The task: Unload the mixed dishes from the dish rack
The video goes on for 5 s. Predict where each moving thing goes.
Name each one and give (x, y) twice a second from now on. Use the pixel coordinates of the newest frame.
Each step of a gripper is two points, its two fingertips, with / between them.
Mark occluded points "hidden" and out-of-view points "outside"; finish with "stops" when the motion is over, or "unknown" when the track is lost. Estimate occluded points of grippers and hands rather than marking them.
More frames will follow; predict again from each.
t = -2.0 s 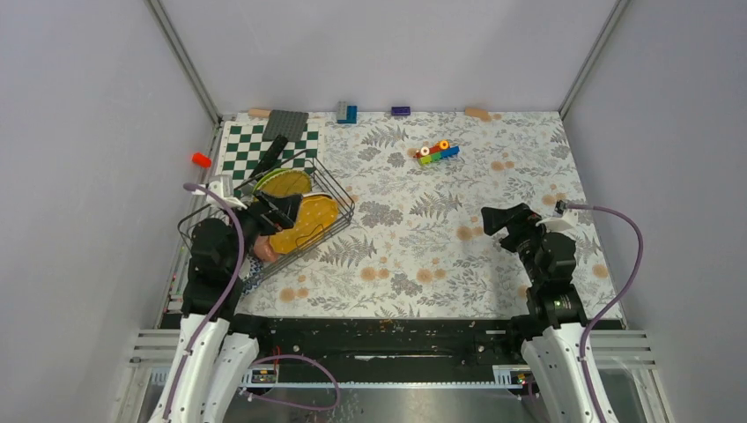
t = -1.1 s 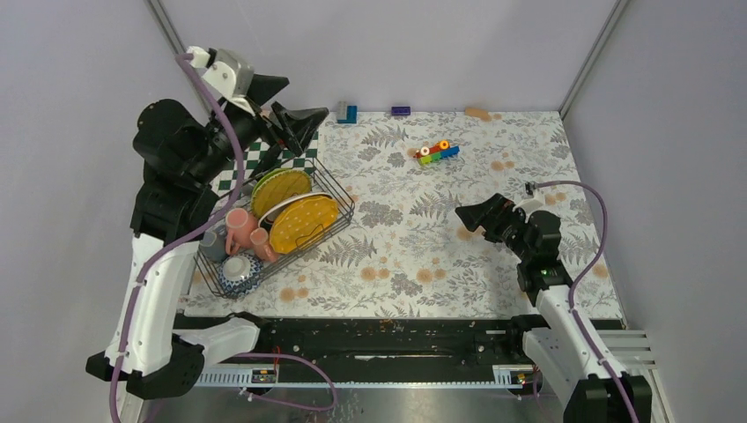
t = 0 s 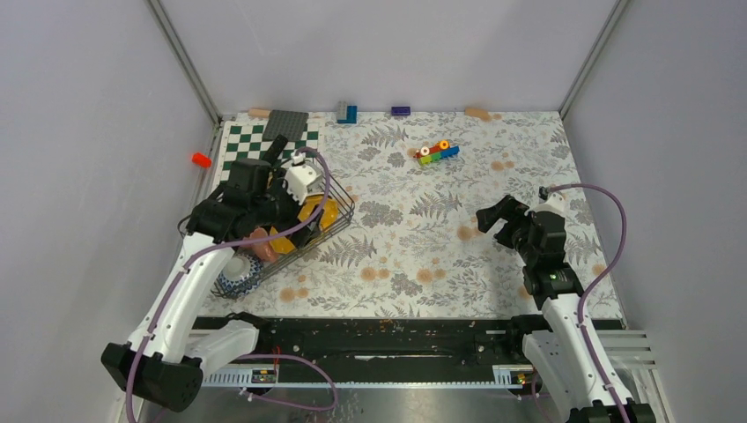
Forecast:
orange polka-dot plate: (303, 223) (303, 223) (303, 223) (303, 223) (304, 224) (305, 227) (307, 228) (310, 228) (311, 226) (312, 220) (314, 204)
robot's left gripper: (298, 207)/(321, 232) (283, 210)/(309, 235) (283, 208)/(308, 234) (290, 206)/(312, 230) (296, 218)/(308, 233) (299, 222)/(303, 228) (300, 222)/(304, 229) (303, 219)/(306, 226) (301, 214)/(305, 220) (302, 210)/(305, 217) (298, 193)/(301, 200)

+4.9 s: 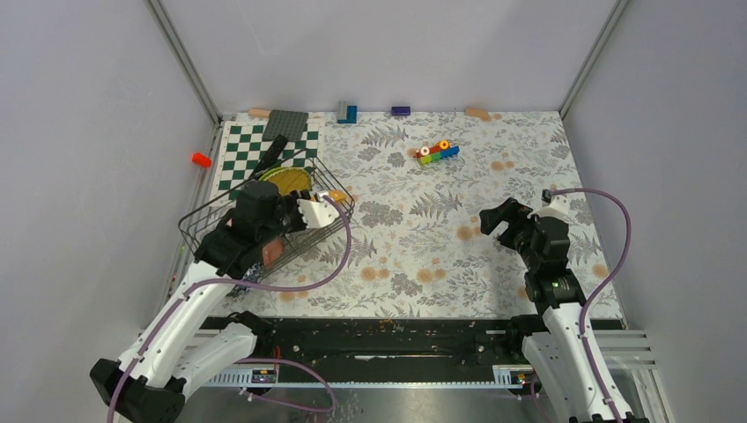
orange polka-dot plate: (313, 207) (318, 192) (333, 169) (363, 128) (388, 166) (401, 207) (409, 223) (413, 226) (444, 224) (456, 244) (411, 258)
robot's left gripper: (300, 198)/(302, 205) (299, 182)/(303, 189) (312, 179)/(316, 186) (340, 125)/(346, 128) (365, 153)/(369, 153) (390, 209)/(392, 209) (396, 214)/(397, 214) (393, 216)/(403, 217) (358, 198)/(381, 201) (341, 194)/(368, 197) (338, 196)/(365, 201)
robot's right gripper: (482, 211)/(510, 222) (484, 212)/(511, 223) (481, 214)/(509, 223) (473, 215)/(498, 221) (461, 215)/(481, 219) (440, 217)/(450, 223) (427, 228)/(431, 230) (431, 232)/(434, 233) (457, 232)/(461, 234) (480, 253)/(486, 257) (429, 259)/(433, 262)

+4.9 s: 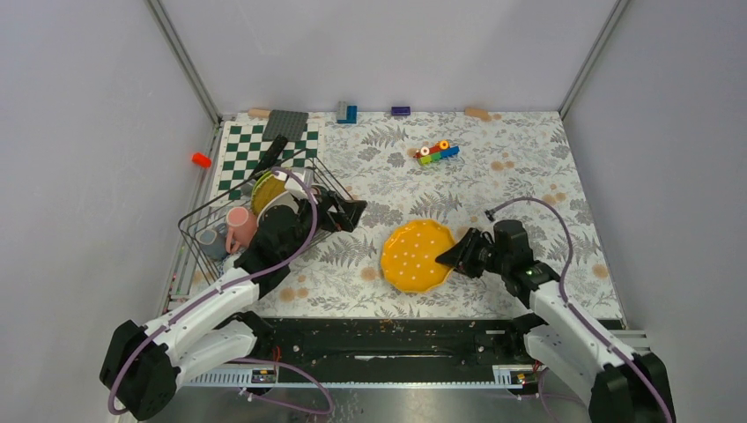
orange polka-dot plate: (418, 256) (390, 265) (368, 271) stops
robot's left gripper: (338, 196)/(365, 201) (339, 197)/(366, 202) (336, 197)/(364, 200) (333, 199)/(362, 202) (338, 152)/(370, 164) (359, 113)/(390, 141) (327, 156)/(351, 188) (298, 176)/(312, 209) (292, 179)/(302, 203) (298, 185)/(306, 201) (299, 196)/(304, 208)
robot's right gripper: (437, 258)/(441, 261) (410, 266)/(414, 269) (382, 267)/(386, 269) (384, 259)/(403, 265) (410, 247)/(438, 248) (452, 241)/(482, 245) (457, 249)/(489, 252) (457, 245)/(491, 247) (456, 245)/(490, 246) stops

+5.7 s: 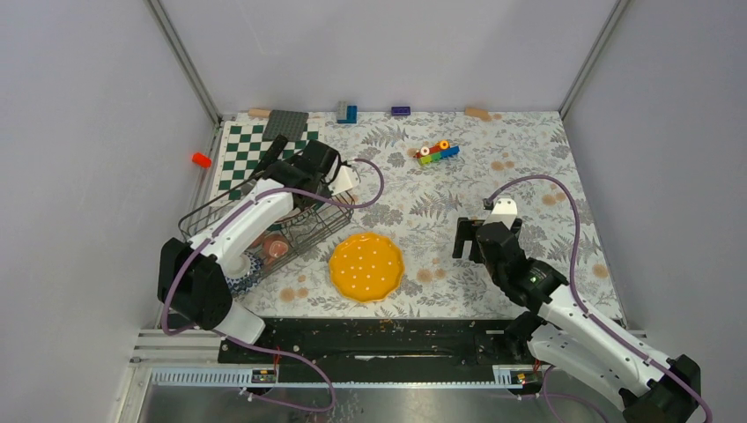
white plate with green and red rim: (294, 206) hidden hidden (345, 125) (377, 160) (404, 205) (406, 219) (395, 239) (379, 261) (374, 265) (373, 266)
robot's left gripper: (299, 193)/(300, 195) (297, 178)/(298, 181) (293, 155)/(295, 158) (322, 124)/(325, 125) (371, 167)/(373, 167) (386, 196)/(388, 197) (330, 180)/(359, 190) (264, 193)/(300, 181) (265, 196)/(302, 185) (271, 195)/(308, 187) (273, 195)/(310, 187)
robot's right gripper: (457, 237)/(492, 237) (458, 234)/(493, 235) (462, 232)/(496, 234) (441, 230)/(470, 231) (434, 216)/(455, 215) (428, 216)/(432, 215) (430, 224)/(430, 224) (424, 254)/(425, 254) (403, 261)/(403, 261) (395, 264)/(399, 265) (388, 261)/(406, 264)

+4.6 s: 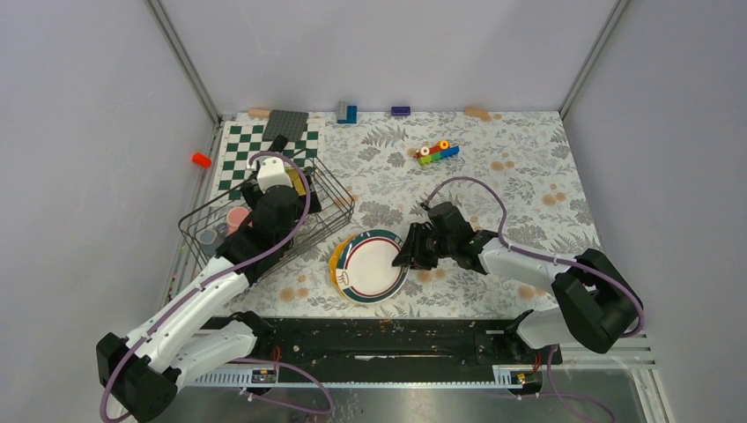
woven bamboo plate: (282, 192) (282, 192) (282, 192) (282, 192) (282, 192) (282, 192) (282, 192) (282, 192) (283, 191) (294, 174) (324, 137)
robot's left gripper: (272, 195)/(309, 187) (273, 195)/(310, 187) (272, 181)/(310, 174) (283, 109)/(328, 119) (278, 122)/(311, 148) (270, 155)/(292, 180) (273, 170)/(287, 186) (281, 180)/(283, 182) (280, 178)/(282, 181) (287, 162)/(289, 165) (307, 121)/(308, 121)
robot's right gripper: (392, 263)/(400, 265) (391, 263)/(412, 265) (383, 265)/(405, 264) (396, 251)/(425, 249) (431, 244)/(463, 241) (435, 248)/(468, 241) (438, 246)/(471, 238) (437, 244)/(471, 236) (437, 243)/(470, 235) (439, 238)/(473, 231) (442, 238)/(474, 234)

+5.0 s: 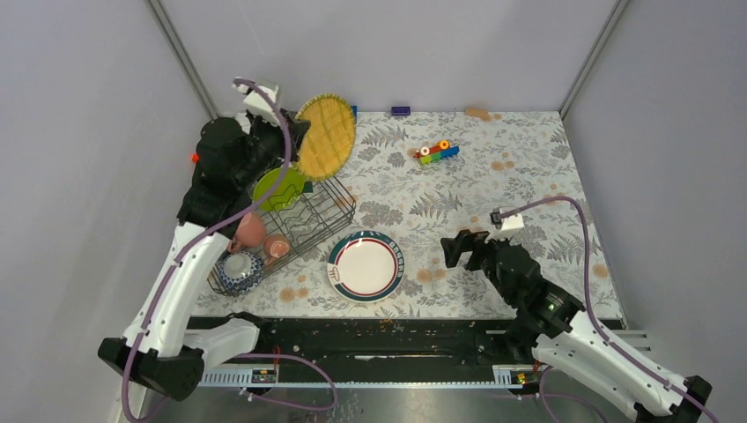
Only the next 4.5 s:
woven bamboo plate: (324, 137) (375, 158) (399, 209) (404, 220) (403, 225) (395, 246) (385, 264) (374, 267) (375, 265) (368, 265)
robot's left gripper: (307, 120)/(309, 121) (361, 144)/(361, 145) (387, 190)/(388, 190) (394, 200)/(394, 200) (378, 196)/(394, 201) (315, 182)/(345, 179) (298, 190)/(329, 182) (298, 193)/(330, 186) (306, 185)/(338, 179) (310, 176)/(342, 172)
robot's right gripper: (442, 238)/(474, 234) (438, 239)/(464, 234) (430, 232)/(450, 231) (423, 223)/(428, 224) (427, 224)/(427, 224) (428, 242)/(429, 243) (400, 258)/(401, 258) (384, 257)/(393, 259) (379, 258)/(404, 261) (374, 259)/(399, 258)

